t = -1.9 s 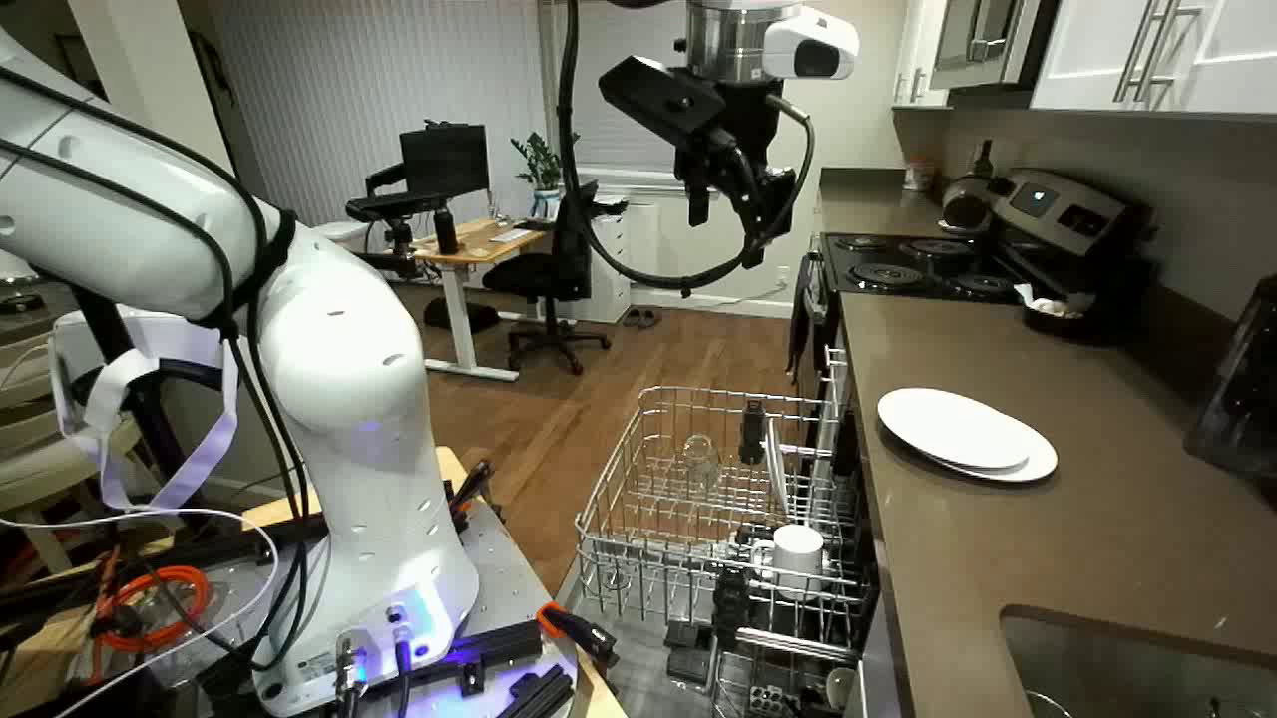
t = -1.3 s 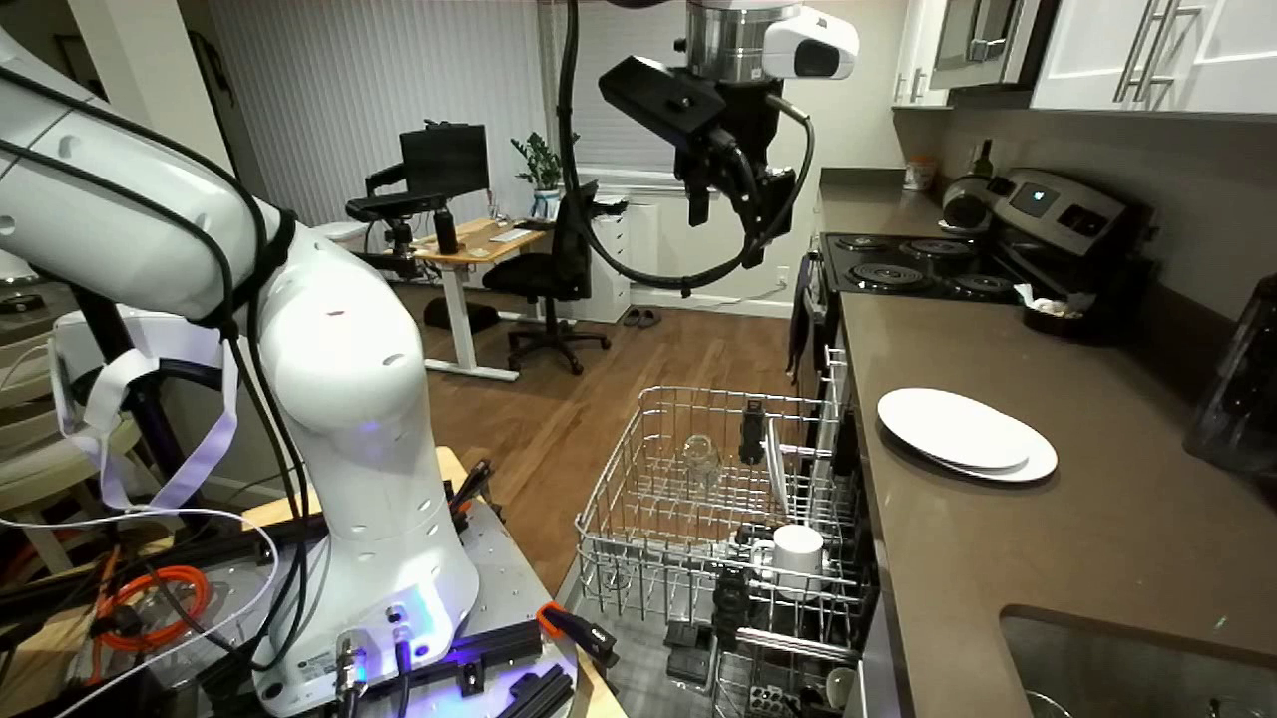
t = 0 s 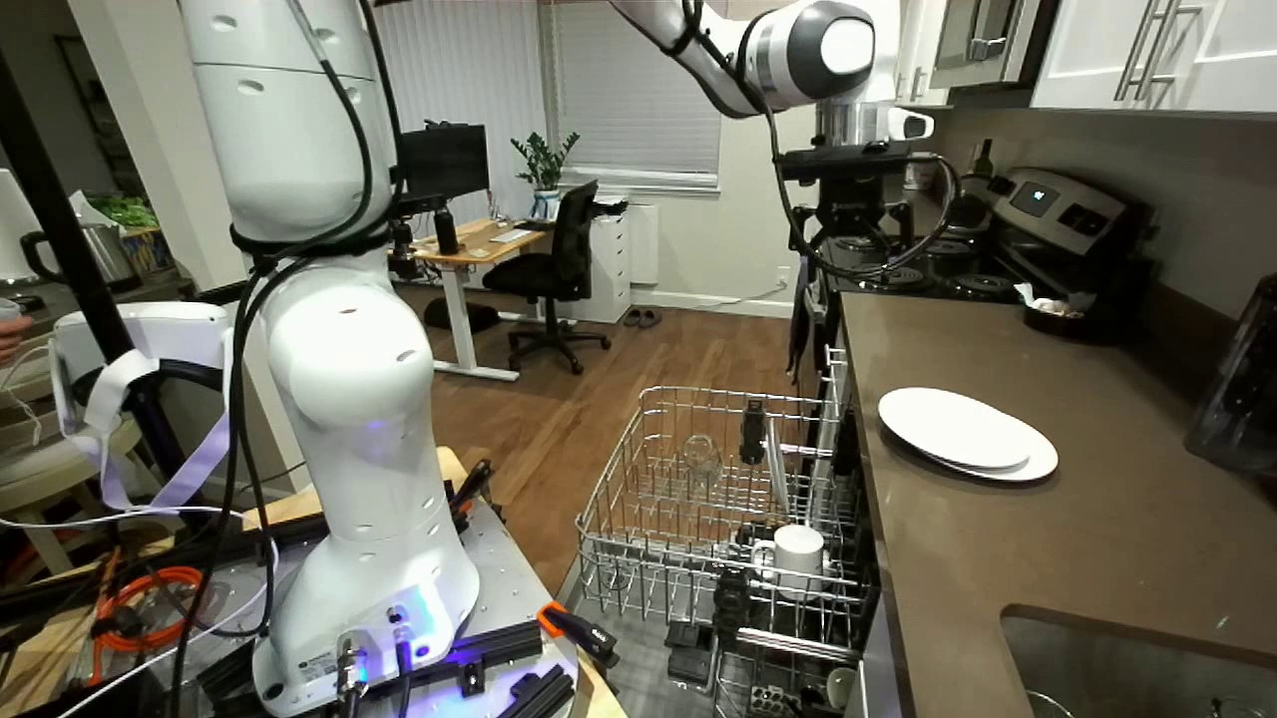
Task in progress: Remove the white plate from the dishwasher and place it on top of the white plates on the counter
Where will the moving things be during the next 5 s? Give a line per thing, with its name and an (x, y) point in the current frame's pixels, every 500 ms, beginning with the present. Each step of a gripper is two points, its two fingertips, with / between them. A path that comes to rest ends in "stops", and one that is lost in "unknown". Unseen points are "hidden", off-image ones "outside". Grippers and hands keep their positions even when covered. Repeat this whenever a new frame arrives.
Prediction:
gripper: (881, 285)/(815, 283) (867, 306)/(809, 304) (843, 324)/(789, 319) (831, 353)/(780, 345) (813, 401)/(768, 395) (805, 412)/(763, 404) (807, 412)/(765, 402) (807, 411)/(765, 402) (796, 420)/(756, 413) (784, 451)/(762, 446) (776, 449)/(767, 447)

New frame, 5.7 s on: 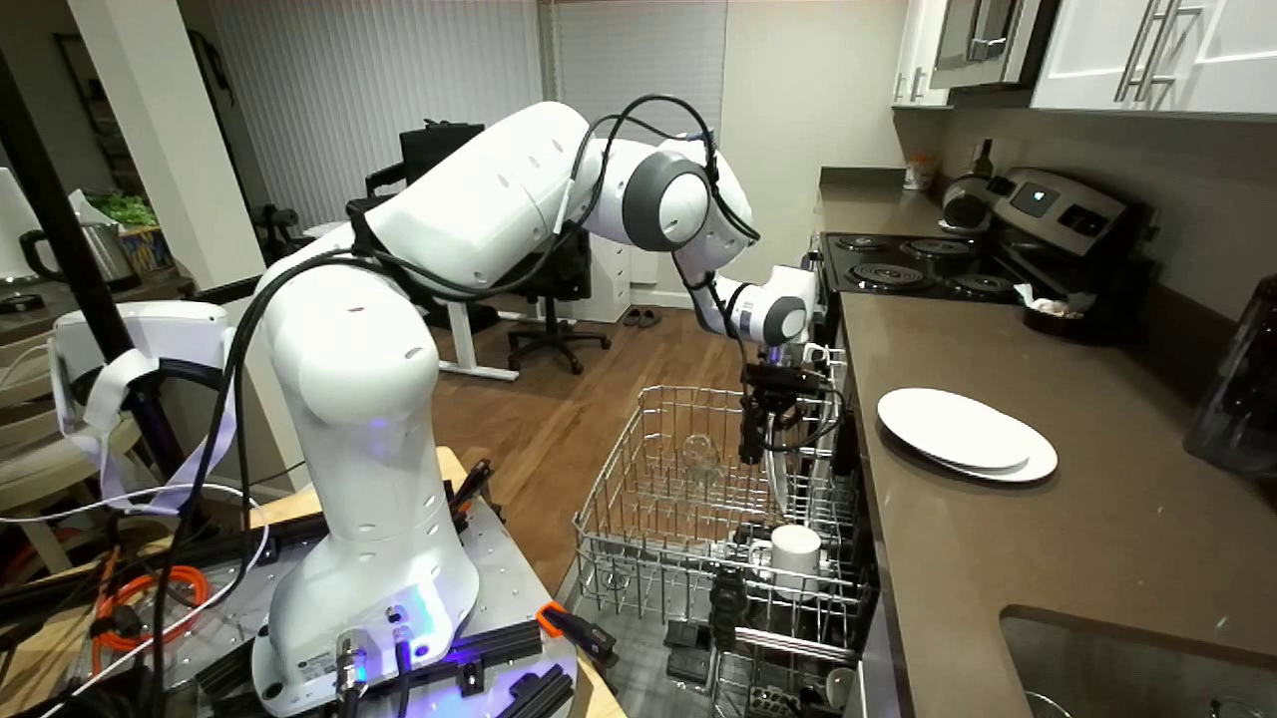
white plate: (776, 471) (767, 451) (759, 432) (751, 411) (760, 384) (782, 373) (810, 368) (827, 369) (824, 381) (830, 405) (825, 377)
gripper: (771, 446)/(765, 445) (766, 429)/(761, 428) (750, 402)/(746, 401) (739, 378)/(735, 377) (741, 353)/(736, 353) (757, 340)/(752, 342) (781, 339)/(776, 341) (792, 339)/(788, 342) (789, 352)/(785, 355) (793, 377)/(789, 379) (788, 354)/(784, 356)

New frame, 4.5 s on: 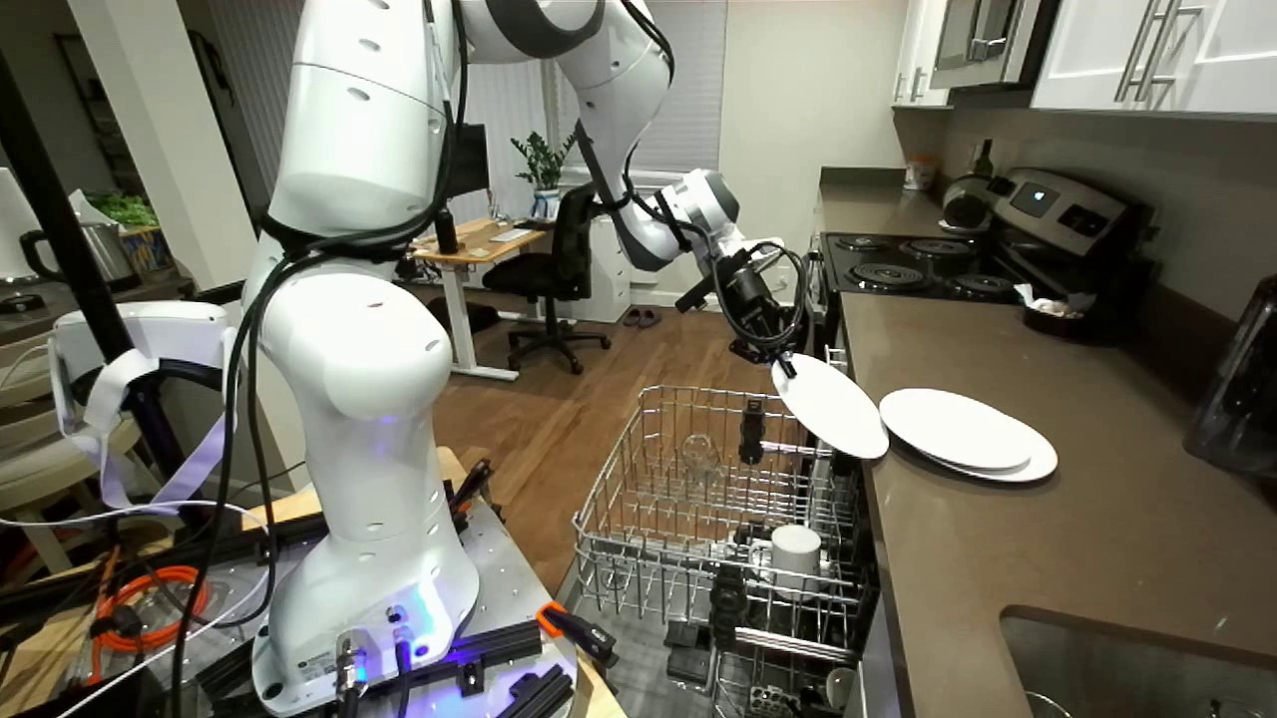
white plate: (830, 407) (824, 375) (862, 358) (902, 345) (933, 372) (945, 398) (957, 412) (964, 420) (963, 423) (956, 423) (949, 423)
gripper: (793, 377)/(789, 379) (787, 350)/(783, 353) (795, 320)/(791, 323) (851, 323)/(847, 328) (884, 354)/(879, 358) (896, 378)/(892, 382) (909, 394)/(905, 397) (919, 398)/(910, 404) (923, 396)/(899, 411) (920, 380)/(882, 402) (904, 383)/(872, 401)

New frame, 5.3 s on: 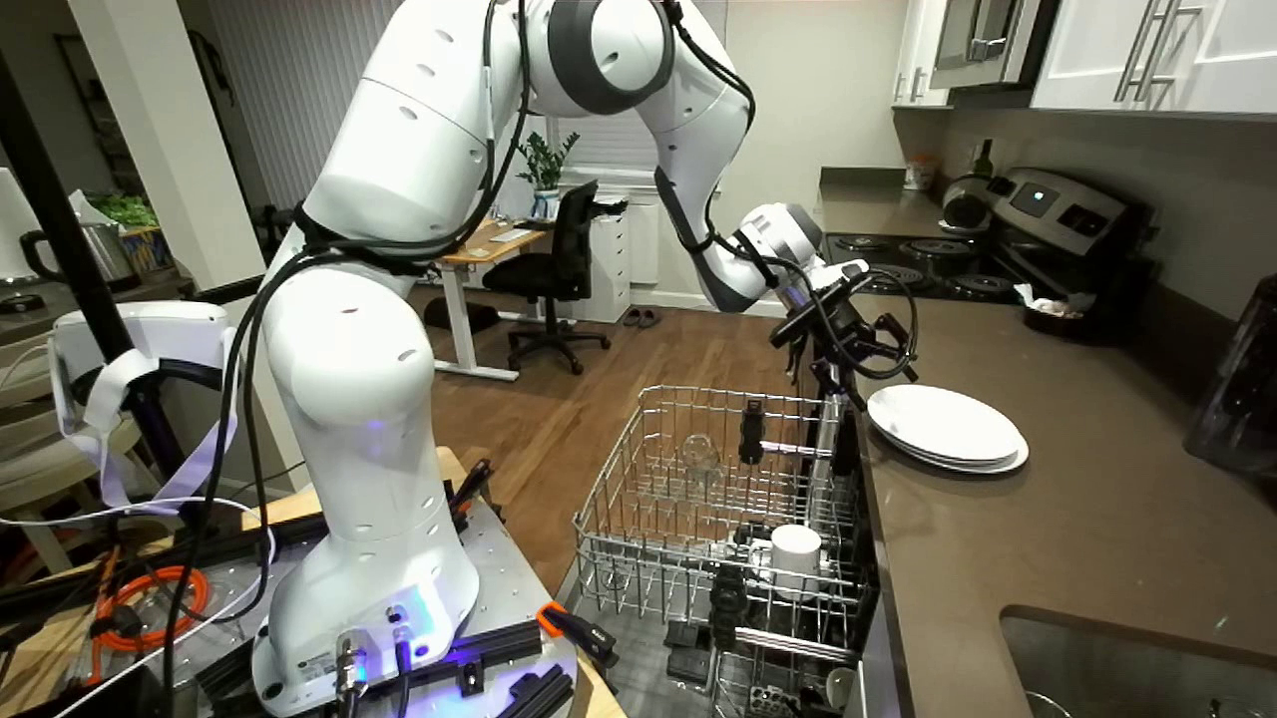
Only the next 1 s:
gripper: (915, 381)/(869, 408) (907, 368)/(865, 392) (870, 338)/(827, 360)

